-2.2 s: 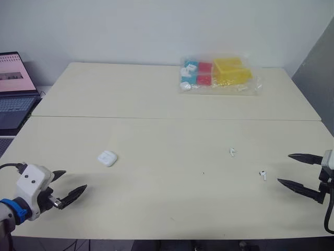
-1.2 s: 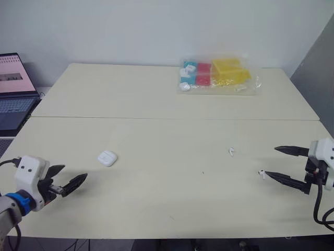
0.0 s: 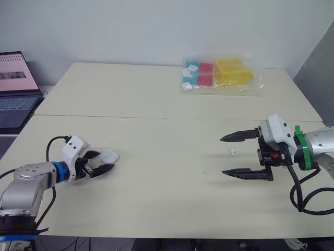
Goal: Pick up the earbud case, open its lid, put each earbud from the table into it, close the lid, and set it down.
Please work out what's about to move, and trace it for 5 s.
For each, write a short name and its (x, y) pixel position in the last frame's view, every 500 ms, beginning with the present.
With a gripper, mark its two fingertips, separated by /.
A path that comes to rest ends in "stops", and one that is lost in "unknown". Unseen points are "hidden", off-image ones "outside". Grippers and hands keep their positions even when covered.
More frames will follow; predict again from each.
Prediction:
white earbud case: (108, 158) (110, 156) (133, 160) (154, 162) (167, 158) (180, 154) (191, 152) (196, 155) (200, 158) stops
left gripper: (100, 153)/(115, 165) (104, 151)/(117, 163) (129, 154)/(138, 168) (151, 155)/(157, 171) (165, 150)/(170, 168) (179, 144)/(182, 165) (191, 141)/(193, 163) (192, 143)/(196, 166) (194, 146)/(199, 170) (195, 147)/(201, 172) (196, 152)/(201, 166)
right gripper: (220, 140)/(222, 172) (214, 143)/(218, 175) (217, 139)/(216, 168) (218, 137)/(214, 162) (207, 143)/(204, 160) (197, 149)/(194, 158) (190, 153)/(188, 157) (196, 153)/(194, 160) (201, 154)/(200, 163) stops

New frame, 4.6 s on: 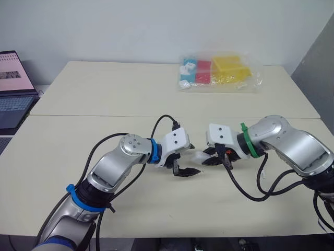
white earbud case: (201, 158) (199, 158) (198, 159) (197, 154) (198, 146) (200, 152) (196, 154) (194, 151) stops
left gripper: (195, 147)/(201, 172) (196, 153)/(200, 164) (195, 154)/(200, 165) (194, 150)/(199, 160) (196, 145)/(202, 153) (197, 151)/(203, 159) (193, 155)/(199, 163) (190, 152)/(196, 160) stops
right gripper: (202, 152)/(201, 164) (201, 153)/(200, 164) (203, 153)/(205, 173) (215, 139)/(218, 163) (206, 129)/(206, 156) (201, 127)/(201, 153) (233, 135)/(227, 156) (264, 154)/(249, 165) (269, 165)/(251, 172) (263, 168)/(253, 172) (259, 174)/(257, 179)

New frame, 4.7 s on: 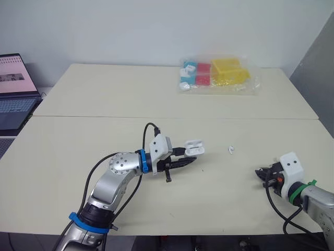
white earbud case: (194, 150) (193, 152) (192, 154) (191, 155) (193, 156) (193, 156) (193, 156) (193, 141) (193, 132) stops
white earbud: (262, 172) (264, 181) (269, 182) (271, 184) (271, 184) (271, 184) (266, 180) (221, 135) (201, 120) (199, 124) (198, 128)
left gripper: (191, 151)/(197, 158) (190, 153)/(196, 161) (188, 155)/(194, 163) (188, 156)/(194, 163) (189, 157)/(195, 165) (190, 158)/(196, 165) (190, 157)/(196, 165) (191, 143)/(197, 149) (191, 135)/(198, 140) stops
right gripper: (260, 168)/(255, 170) (258, 178)/(259, 185) (264, 179)/(266, 186) (261, 175)/(268, 191) (265, 175)/(268, 192) (267, 180)/(268, 188) (263, 176)/(264, 183) (220, 131)/(216, 137) (201, 115)/(196, 121) (200, 119)/(195, 125) (199, 123)/(193, 130)

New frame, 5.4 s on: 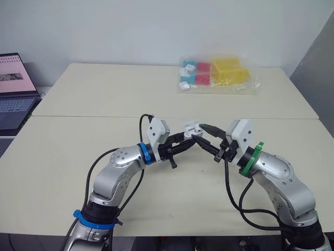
white earbud case: (193, 131) (192, 130) (191, 132) (190, 134) (189, 135) (189, 138) (189, 140) (189, 142) (192, 142) (194, 143) (194, 140)
white earbud: (198, 130) (198, 129) (196, 131) (195, 133) (195, 135) (194, 137) (194, 139) (195, 141) (197, 141) (200, 142) (199, 139)
white earbud: hidden hidden hidden hidden hidden hidden hidden (259, 178) (259, 178) (259, 178) (236, 158)
left gripper: (191, 134)/(197, 139) (190, 133)/(197, 139) (189, 135)/(196, 140) (188, 136)/(195, 142) (187, 138)/(194, 144) (187, 140)/(193, 146) (187, 143)/(193, 148) (187, 144)/(194, 150) (189, 145)/(196, 150) (192, 145)/(199, 151) (192, 143)/(198, 148)
right gripper: (199, 125)/(192, 135) (230, 130)/(221, 141) (233, 139)/(222, 145) (233, 142)/(225, 146) (233, 145)/(230, 149) (239, 154)/(239, 161) (245, 162)/(248, 174) (250, 168)/(255, 183) (253, 168)/(256, 183) (255, 168)/(257, 183) (234, 154)/(233, 163)

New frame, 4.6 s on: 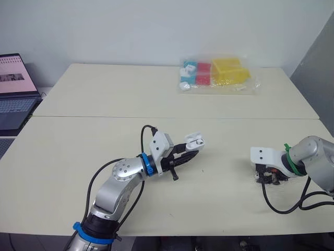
white earbud case: (194, 143) (194, 140) (194, 135) (193, 126) (193, 124) (193, 126) (195, 131) (197, 136) (199, 141) (201, 145) (204, 150)
white earbud: (259, 178) (230, 154) (203, 131) (190, 117) (190, 123) (190, 126) (192, 131) (193, 137) (195, 141) hidden hidden
left gripper: (192, 145)/(199, 151) (192, 142)/(198, 148) (192, 137)/(198, 143) (192, 128)/(199, 134) (191, 128)/(198, 134) (191, 130)/(198, 135) (193, 134)/(199, 140) (194, 138)/(200, 145) (196, 142)/(202, 150) (198, 145)/(204, 153) (200, 148)/(206, 156)
right gripper: (256, 174)/(257, 181) (228, 149)/(227, 158) (202, 126)/(199, 135) (190, 112)/(185, 119) (190, 119)/(185, 125) (191, 120)/(186, 126) (199, 116)/(194, 122) (206, 112)/(202, 118) (211, 111)/(208, 118) (207, 124)/(205, 129) (204, 137)/(202, 140)

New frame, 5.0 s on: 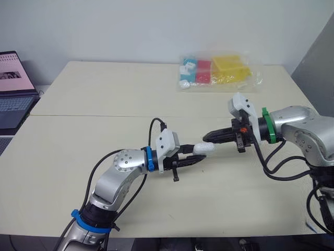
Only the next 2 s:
white earbud case: (204, 150) (201, 147) (195, 148) (189, 151) (183, 153)
left gripper: (200, 148)/(206, 156) (198, 145)/(204, 153) (182, 146)/(190, 157) (164, 149)/(172, 164) (146, 151)/(154, 170)
right gripper: (204, 137)/(202, 140) (194, 137)/(194, 140) (198, 142)/(198, 147) (205, 148)/(204, 156) (212, 154)/(211, 165)

